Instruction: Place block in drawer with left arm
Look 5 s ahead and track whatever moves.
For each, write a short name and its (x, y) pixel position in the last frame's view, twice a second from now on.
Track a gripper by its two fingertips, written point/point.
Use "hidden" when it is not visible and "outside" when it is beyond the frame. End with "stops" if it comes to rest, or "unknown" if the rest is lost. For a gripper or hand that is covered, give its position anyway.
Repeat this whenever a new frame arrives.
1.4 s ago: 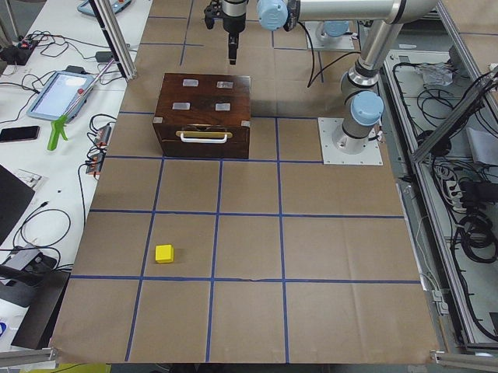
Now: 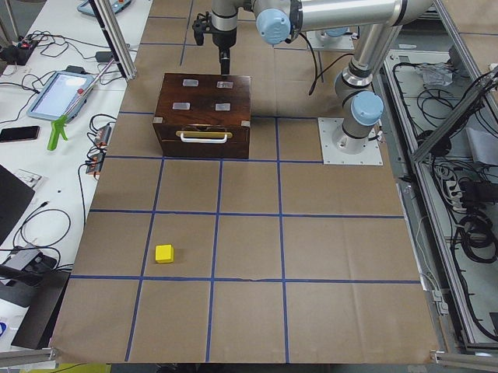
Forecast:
wooden drawer with white handle: (204, 136) (204, 136) (204, 136) (204, 136) (204, 136) (204, 136) (204, 136) (204, 136) (203, 140) (203, 145) (202, 148)
robot's left gripper: (225, 78)/(224, 61) (211, 105)/(209, 85) (194, 133)/(193, 110) (199, 141)/(202, 118) (204, 147)/(207, 124) (203, 153)/(205, 131) (201, 158)/(203, 136) (200, 161)/(202, 139) (197, 165)/(199, 143) (199, 179)/(200, 156) (200, 191)/(201, 168)

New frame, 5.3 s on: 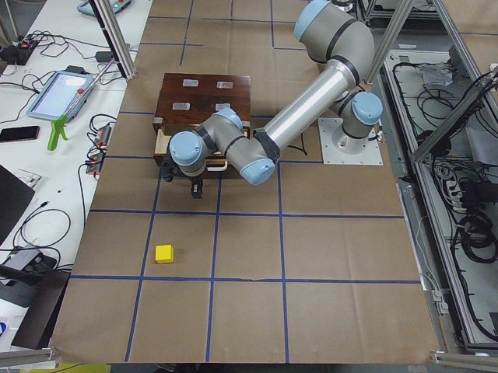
yellow block: (164, 254) (164, 254) (164, 254) (164, 254) (164, 254) (164, 254) (164, 254) (165, 251) (166, 247) (177, 228) (191, 204)
robot's left gripper: (200, 193)/(201, 170) (196, 193)/(197, 169) (187, 200)/(190, 176) (164, 218)/(167, 193) (148, 239)/(152, 213) (151, 256)/(154, 230) (160, 262)/(162, 238) (165, 265)/(167, 244) (166, 259)/(167, 245) (174, 237)/(175, 222) (190, 216)/(190, 201)

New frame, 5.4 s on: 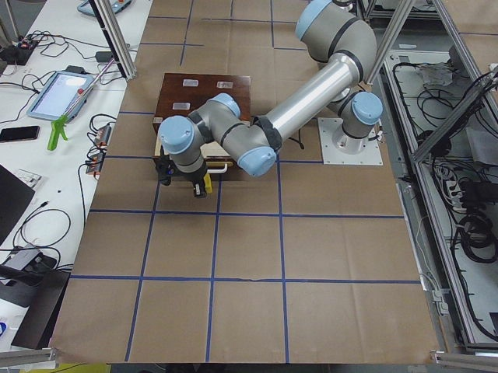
yellow block: (204, 183) (210, 153) (213, 140) (214, 139) (213, 141) (208, 145) stops
robot's left gripper: (204, 194)/(202, 180) (211, 155)/(209, 143) (215, 149)/(213, 137) (217, 150)/(214, 139) (215, 149)/(213, 137) (210, 150)/(208, 136) (210, 146)/(207, 126) (219, 118)/(214, 99) (225, 83)/(221, 66) (231, 69)/(229, 53) (233, 67)/(233, 52)

